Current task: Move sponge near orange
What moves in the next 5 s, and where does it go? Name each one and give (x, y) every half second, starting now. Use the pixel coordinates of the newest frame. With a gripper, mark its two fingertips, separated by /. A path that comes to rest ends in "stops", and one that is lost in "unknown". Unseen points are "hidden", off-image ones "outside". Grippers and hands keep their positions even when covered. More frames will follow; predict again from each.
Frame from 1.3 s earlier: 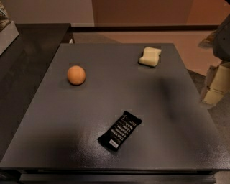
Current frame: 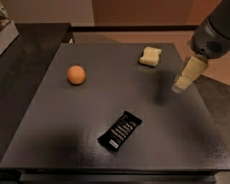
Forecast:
yellow sponge: (150, 57) (150, 57) (150, 57) (150, 57) (150, 57) (150, 57) (148, 57) (147, 57) (147, 57) (142, 54) (132, 52)
robot gripper with beige fingers: (176, 89)/(188, 44) (162, 79)/(176, 46) (154, 71)/(167, 45) (147, 68)/(160, 46) (139, 68)/(151, 47) (138, 69)/(149, 49) (140, 68)/(148, 52) (143, 66)/(148, 55) (144, 65)/(148, 55) (140, 64)/(144, 52) (131, 63)/(134, 51)

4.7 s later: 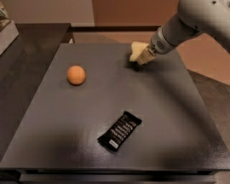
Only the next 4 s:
yellow sponge: (140, 52) (127, 52) (120, 55) (116, 59) (110, 65) (105, 68) (99, 70) (98, 71) (98, 72)
robot gripper with beige fingers: (139, 63)/(142, 52) (128, 64)/(130, 52) (122, 67)/(125, 54) (119, 70)/(120, 58) (112, 76)/(114, 64) (108, 78)/(109, 66) (103, 80)/(104, 68) (102, 84)/(103, 67) (103, 91)/(102, 60)

